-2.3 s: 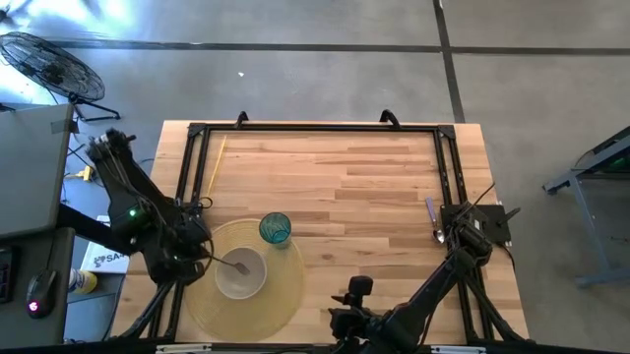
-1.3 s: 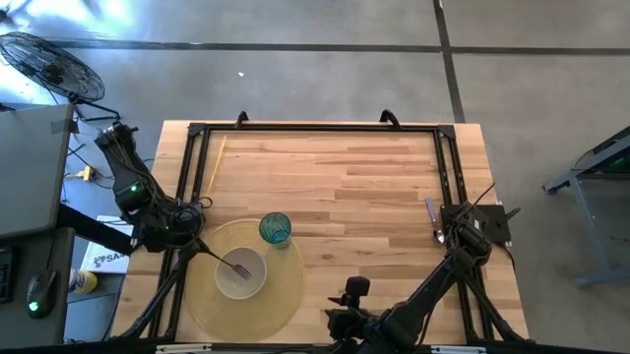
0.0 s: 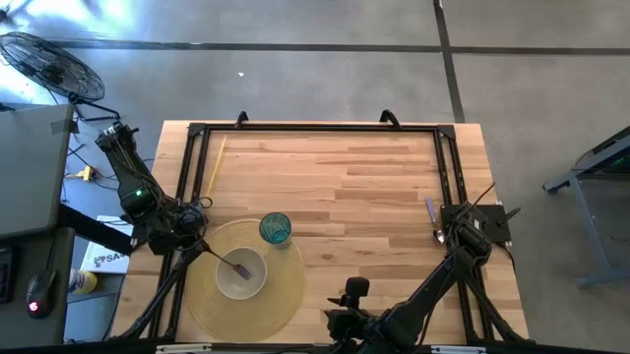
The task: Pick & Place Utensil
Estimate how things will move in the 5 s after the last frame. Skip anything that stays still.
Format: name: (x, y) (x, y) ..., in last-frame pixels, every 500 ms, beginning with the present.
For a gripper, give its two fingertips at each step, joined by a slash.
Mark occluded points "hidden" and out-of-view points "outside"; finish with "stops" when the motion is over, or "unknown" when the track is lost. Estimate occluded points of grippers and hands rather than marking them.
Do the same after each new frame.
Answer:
iridescent fork: (225, 262) (228, 263) (228, 264) (226, 265) (221, 260) (216, 255) stops
white bowl: (240, 273) (240, 273) (240, 273) (237, 272) (228, 264) stops
robot's left gripper: (209, 247)/(210, 249) (209, 248)/(209, 250) (206, 247)/(209, 253) (198, 250)/(200, 255) (200, 245)/(202, 251) (207, 242)/(209, 248) (216, 255)/(218, 262) (223, 256)/(225, 263) (230, 268)/(232, 275) (235, 278)/(236, 285) (239, 279)/(240, 287)
robot's right gripper: (326, 310)/(328, 299) (326, 310)/(328, 299) (326, 310)/(328, 299) (326, 310)/(329, 299) (326, 310)/(329, 299) (326, 310)/(329, 299) (326, 310)/(328, 299) (325, 308)/(328, 298) (300, 324)/(300, 312) (272, 320)/(271, 308) (271, 317)/(270, 306)

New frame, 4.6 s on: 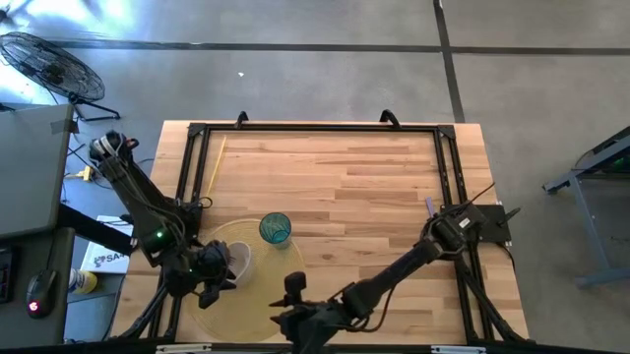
iridescent fork: (214, 254) (214, 254) (215, 254) (216, 255) (218, 256) (219, 256) (220, 251) (225, 244) stops
white bowl: (230, 265) (230, 265) (232, 267) (236, 271) (239, 275) (240, 275) (241, 277) (244, 279) stops
robot's left gripper: (236, 279)/(236, 287) (240, 279)/(241, 288) (247, 288)/(248, 296) (252, 292)/(253, 300) (254, 297)/(254, 305) (254, 297)/(254, 306) (255, 296)/(255, 305) (255, 296)/(255, 305) (251, 291)/(249, 300) (231, 257)/(230, 266) (218, 243)/(216, 252)
robot's right gripper: (271, 318)/(270, 306) (271, 316)/(270, 305) (269, 309)/(268, 298) (269, 309)/(268, 298) (262, 307)/(261, 296) (255, 302)/(254, 291) (257, 298)/(256, 288) (263, 302)/(261, 292) (263, 303)/(261, 293) (256, 311)/(254, 300) (261, 302)/(258, 290)

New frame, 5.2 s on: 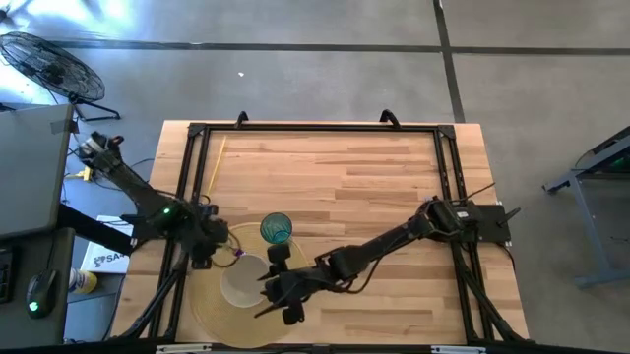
iridescent fork: (224, 243) (224, 242) (224, 242) (227, 239) (231, 233) (235, 227) (234, 231) (238, 266) (243, 278) stops
robot's left gripper: (224, 238)/(223, 246) (229, 237)/(229, 245) (228, 240)/(228, 247) (229, 240)/(229, 246) (232, 239)/(232, 240) (236, 238)/(236, 238) (230, 237)/(230, 238) (238, 271)/(238, 272) (236, 276)/(236, 276) (241, 273)/(240, 274) (242, 276)/(242, 277)
robot's right gripper: (261, 293)/(259, 282) (262, 285)/(260, 274) (262, 284)/(260, 274) (263, 281)/(262, 270) (265, 280)/(264, 270) (269, 281)/(268, 271) (277, 281)/(275, 270) (302, 277)/(303, 267) (305, 282)/(307, 272) stops

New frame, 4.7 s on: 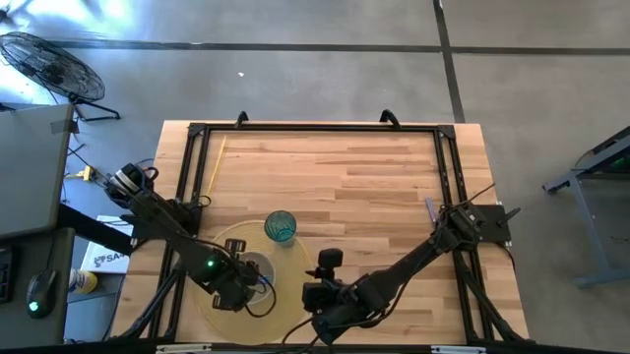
purple-handled spoon: (435, 220) (435, 220) (435, 220) (435, 220) (435, 220) (435, 220) (435, 220) (435, 220) (435, 220) (432, 220) (420, 219)
robot's left gripper: (240, 274)/(240, 275) (242, 276)/(242, 276) (243, 274)/(242, 277) (241, 274)/(240, 281) (241, 265)/(239, 272) (243, 231)/(244, 239) (245, 223)/(247, 230) stops
robot's right gripper: (305, 283)/(307, 272) (306, 283)/(307, 273) (306, 284)/(307, 274) (304, 288)/(305, 277) (324, 275)/(324, 266) (361, 228)/(365, 220) (409, 212)/(416, 207) (422, 208)/(429, 203) (429, 219)/(439, 212) (425, 218)/(430, 215) (420, 215)/(422, 214)

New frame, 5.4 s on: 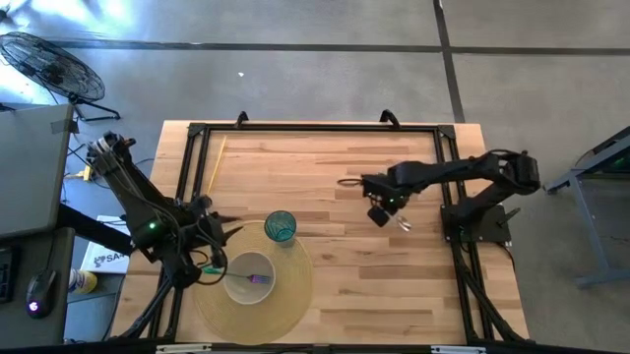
purple-handled spoon: (390, 212) (362, 231) (334, 249) (313, 260) (313, 255) (313, 250) (311, 246) (310, 246) (308, 246) (306, 250) (300, 264)
robot's left gripper: (241, 219)/(243, 226) (248, 230)/(250, 237) (262, 240)/(265, 247) (287, 247)/(289, 254) (296, 251)/(299, 258) (306, 243)/(308, 250) (308, 243)/(311, 250) (312, 237)/(315, 243) (314, 240)/(315, 243) (315, 243)/(315, 245) (309, 257)/(309, 259)
robot's right gripper: (392, 208)/(394, 206) (360, 219)/(362, 217) (331, 245)/(332, 243) (310, 257)/(311, 253) (312, 253)/(313, 250) (311, 247)/(312, 244) (310, 245)/(312, 242) (308, 247)/(311, 243) (308, 248)/(311, 244) (308, 254)/(312, 248) (317, 271)/(320, 264)

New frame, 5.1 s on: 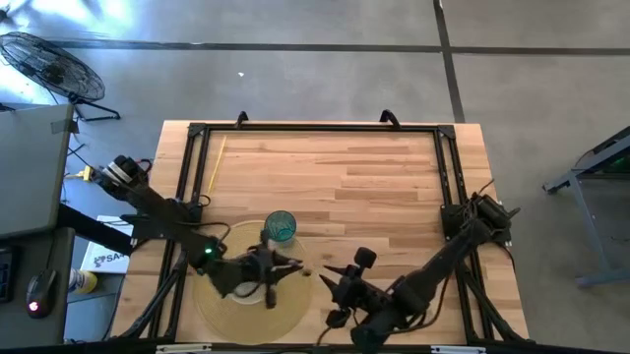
purple-handled spoon: (299, 266) (263, 265) (254, 266) (254, 266) (257, 266) (259, 268) stops
robot's left gripper: (303, 264)/(303, 266) (264, 270)/(264, 272) (258, 267)/(258, 269) (258, 260)/(259, 262) (262, 259)/(263, 261) (264, 256)/(265, 259) (265, 257)/(266, 260) (265, 254)/(268, 262) (254, 249)/(257, 257) (255, 249)/(256, 258) (249, 238)/(250, 243)

